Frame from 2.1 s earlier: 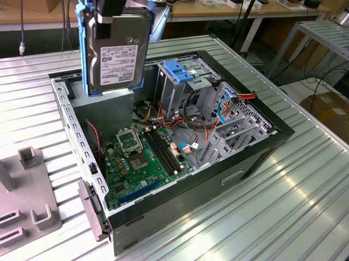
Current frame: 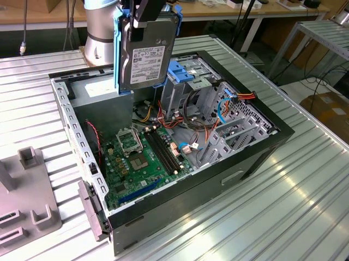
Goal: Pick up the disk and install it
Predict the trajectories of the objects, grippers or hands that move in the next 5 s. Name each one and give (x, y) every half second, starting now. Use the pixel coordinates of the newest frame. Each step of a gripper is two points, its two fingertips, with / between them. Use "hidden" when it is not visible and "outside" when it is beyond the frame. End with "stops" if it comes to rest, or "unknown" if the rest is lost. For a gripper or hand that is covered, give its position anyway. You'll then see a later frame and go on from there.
hard disk in blue caddy: (147, 52) (148, 54) (149, 55) (151, 57) (152, 58) (153, 59) (154, 60) (154, 60) (156, 62) (158, 64) (159, 66)
gripper: (131, 31)/(138, 40) (131, 32)/(139, 41) (133, 34)/(140, 43) (134, 36)/(142, 45) (137, 38)/(144, 48) (137, 39)/(145, 49) (138, 40)/(146, 49) (139, 40)/(146, 50) (139, 41)/(147, 50) (142, 44)/(150, 54) (144, 47)/(153, 57)

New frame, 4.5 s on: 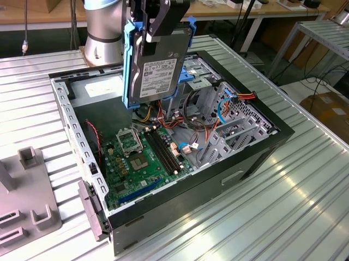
hard disk in blue caddy: (158, 64) (159, 66) (160, 67) (160, 68) (161, 69) (163, 71) (168, 73) (172, 75) (177, 78) (182, 82) (190, 81)
gripper: (142, 44)/(150, 54) (144, 47)/(153, 57) (145, 47)/(153, 57) (145, 47)/(153, 57) (145, 48)/(154, 58) (148, 51)/(156, 61) (152, 53)/(161, 64) (159, 53)/(168, 63) (162, 57)/(171, 67) (167, 61)/(177, 72) (176, 60)/(185, 71)

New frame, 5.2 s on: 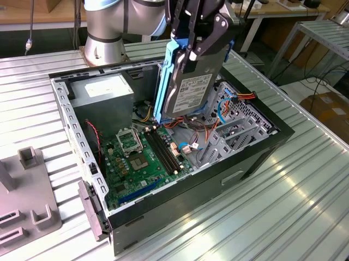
hard disk in blue caddy: (193, 80) (200, 79) (206, 82) (211, 85) (216, 86) (222, 85) (228, 85) (234, 86) (239, 89) (244, 91) (247, 92)
gripper: (180, 60)/(189, 71) (189, 58)/(199, 69) (194, 60)/(203, 71) (199, 65)/(209, 76) (206, 66)/(216, 77) (214, 65)/(224, 75) (220, 64)/(230, 74) (228, 65)/(238, 76) (233, 68)/(244, 79) (240, 73)/(251, 83) (247, 74)/(258, 84)

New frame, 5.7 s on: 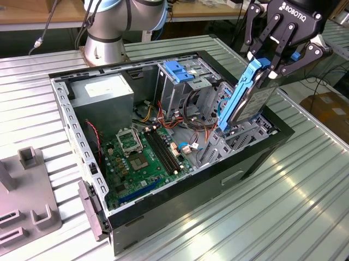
hard disk in blue caddy: (252, 93) (252, 93) (252, 93) (252, 93) (252, 94) (251, 95) (252, 97) (251, 98) (251, 99) stops
gripper: (251, 74)/(262, 84) (251, 75)/(262, 84) (251, 75)/(262, 84) (251, 74)/(262, 84) (251, 75)/(262, 85) (250, 78)/(261, 88) (251, 79)/(261, 89) (250, 80)/(261, 90) (249, 82)/(259, 92) stops

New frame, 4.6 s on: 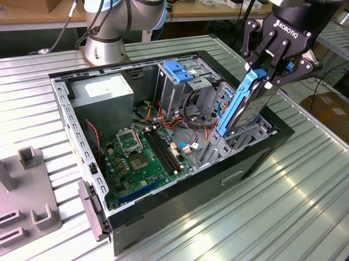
hard disk in blue caddy: (250, 101) (249, 101) (249, 102) (249, 102) (248, 104) (247, 105) (246, 106) (245, 108) (244, 110) (243, 112) (242, 114)
gripper: (248, 84)/(258, 93) (248, 84)/(258, 94) (248, 85)/(258, 94) (247, 86)/(257, 95) (246, 88)/(256, 97) (245, 89)/(255, 99) (244, 91)/(254, 101) (243, 94)/(252, 103) (242, 96)/(251, 105) (240, 98)/(249, 108) (239, 101)/(248, 110)

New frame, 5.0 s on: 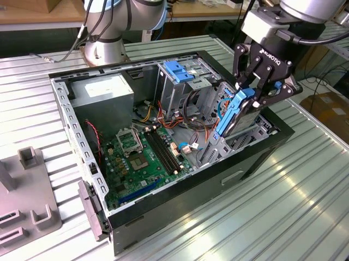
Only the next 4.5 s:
hard disk in blue caddy: (242, 114) (240, 116) (239, 118) (238, 120) (237, 122) (236, 123) (235, 125) (234, 127) (233, 128) (232, 130)
gripper: (239, 101)/(248, 110) (238, 103)/(247, 112) (236, 106)/(245, 115) (235, 108)/(243, 117) (233, 110)/(242, 119) (232, 112)/(241, 121) (231, 114)/(240, 123) (230, 116)/(238, 125) (229, 118)/(237, 127) (228, 120)/(236, 129)

